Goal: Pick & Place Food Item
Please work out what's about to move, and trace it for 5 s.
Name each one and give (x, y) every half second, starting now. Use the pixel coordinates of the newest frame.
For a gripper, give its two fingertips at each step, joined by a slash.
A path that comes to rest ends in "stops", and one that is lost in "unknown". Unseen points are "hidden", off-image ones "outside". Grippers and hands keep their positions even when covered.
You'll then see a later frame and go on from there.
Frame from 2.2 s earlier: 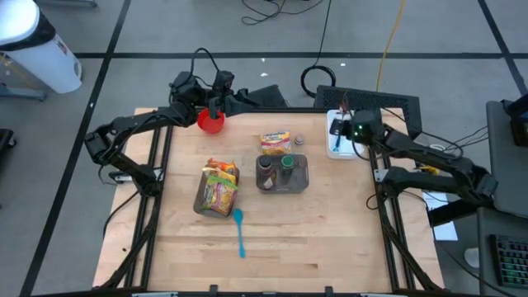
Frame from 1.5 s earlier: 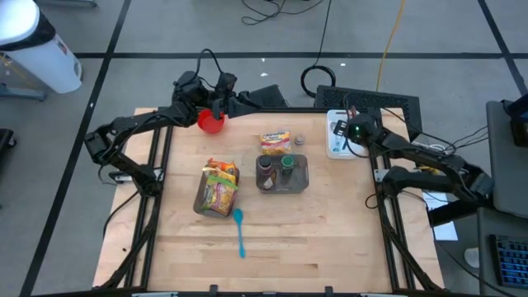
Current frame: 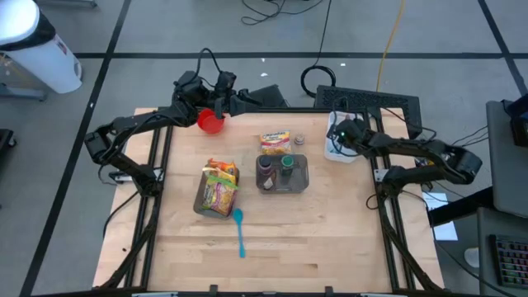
robot's left gripper: (262, 105)/(258, 108) (262, 106)/(258, 108) (263, 105)/(258, 107) (262, 104)/(257, 107) (251, 98)/(244, 103) (225, 120)/(222, 128) (217, 150)/(213, 155) (238, 142)/(236, 145) (267, 126)/(268, 131) (263, 108)/(266, 111) (259, 109)/(261, 111)
robot's right gripper: (341, 135)/(341, 135) (340, 137)/(340, 137) (339, 137)/(342, 138) (333, 129)/(337, 130) (324, 108)/(326, 108) (306, 124)/(307, 123) (292, 134)/(291, 133) (268, 142)/(266, 137) (279, 128)/(275, 120) (280, 122)/(280, 113) (278, 118)/(280, 112)

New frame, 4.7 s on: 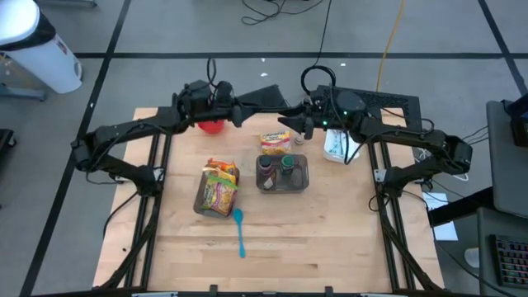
robot's left gripper: (259, 106)/(262, 108) (262, 114)/(264, 117) (257, 131)/(262, 132) (258, 138)/(263, 138) (257, 139)/(263, 140) (256, 136)/(264, 137) (258, 140)/(266, 141) (259, 139)/(267, 139) (262, 138)/(266, 138) stops

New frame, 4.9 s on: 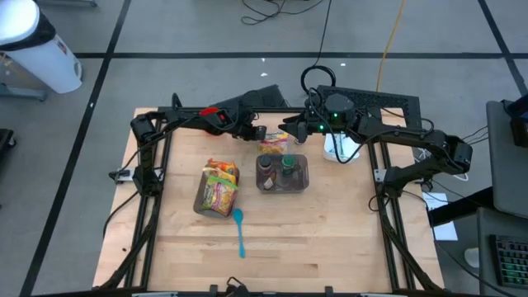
yellow noodle packet: (273, 144) (277, 142) (269, 138) (263, 132) (266, 135) (269, 142) stops
robot's left gripper: (263, 137)/(263, 137) (269, 134)/(269, 134) (265, 128)/(265, 128) (260, 126)/(260, 126) (263, 118)/(263, 118) (268, 132)/(268, 132) (267, 135)/(267, 135) (267, 134)/(267, 134) (267, 134)/(267, 134) (268, 130)/(268, 131) (267, 119)/(268, 127)
robot's right gripper: (278, 126)/(283, 121) (279, 127)/(283, 122) (280, 123)/(285, 118) (281, 128)/(284, 121) (282, 135)/(284, 125) (278, 139)/(280, 129) (268, 133)/(269, 124) (269, 133)/(270, 126) (269, 130)/(269, 129) stops

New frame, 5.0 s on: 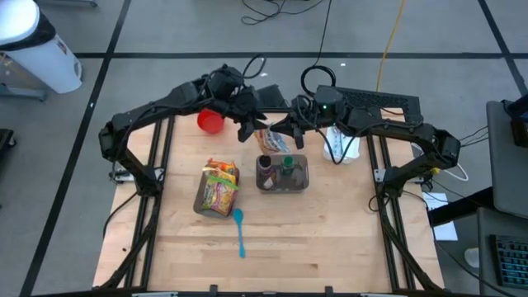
yellow noodle packet: (271, 142) (275, 146) (275, 144) (275, 144) (276, 141) (277, 140) (276, 138) (276, 137) (266, 133) (230, 138) (231, 159)
robot's left gripper: (267, 119)/(268, 127) (263, 121)/(262, 128) (266, 127)/(264, 133) (270, 135)/(268, 140) (271, 135)/(268, 140) (271, 132)/(270, 138) (271, 131)/(271, 132) (271, 129)/(271, 129) (263, 128)/(263, 128) (227, 133)/(227, 133) (227, 158)/(227, 158)
robot's right gripper: (270, 128)/(270, 128) (277, 134)/(277, 134) (277, 131)/(277, 131) (277, 131)/(277, 131) (276, 129)/(276, 129) (274, 125)/(274, 125) (274, 124)/(274, 124) (274, 125)/(274, 124) (275, 119)/(274, 114) stops

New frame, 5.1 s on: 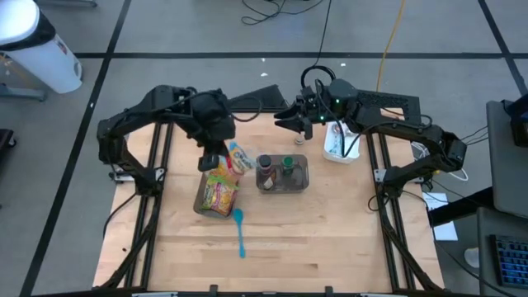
yellow noodle packet: (231, 163) (220, 162) (211, 191) (208, 193) (210, 194) (213, 199) (212, 201) stops
robot's left gripper: (226, 157)/(226, 157) (214, 153)/(214, 153) (202, 182)/(202, 182) (195, 188)/(195, 188) (198, 189)/(198, 189) (201, 194)/(201, 194) (197, 197)/(197, 197) (204, 201)/(204, 201) (214, 205)/(214, 205) (217, 199)/(215, 202) (219, 186)/(215, 195)
robot's right gripper: (275, 122)/(274, 116) (273, 131)/(272, 125) (271, 124)/(272, 120) (267, 135)/(270, 130) (267, 136)/(270, 131) (270, 127)/(274, 123) (269, 129)/(274, 125) (269, 134)/(274, 130) stops

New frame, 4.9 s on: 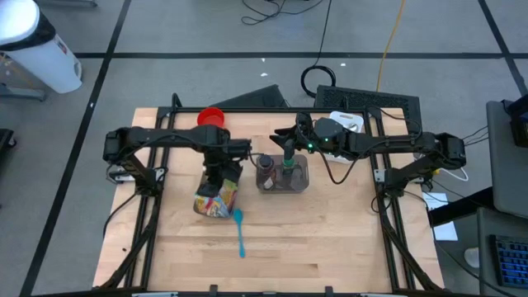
robot's left gripper: (217, 189)/(213, 198) (237, 183)/(229, 193) (229, 186)/(224, 195) (231, 194)/(231, 200) (239, 235)/(243, 239) (242, 244)/(246, 246) (242, 246)/(246, 247) (237, 233)/(242, 233) (239, 238)/(244, 238) stops
robot's right gripper: (270, 136)/(274, 132) (272, 147)/(276, 142) (274, 161)/(276, 157) (280, 195)/(280, 186) (287, 201)/(286, 192) (288, 202)/(286, 192) (289, 203)/(288, 193) stops

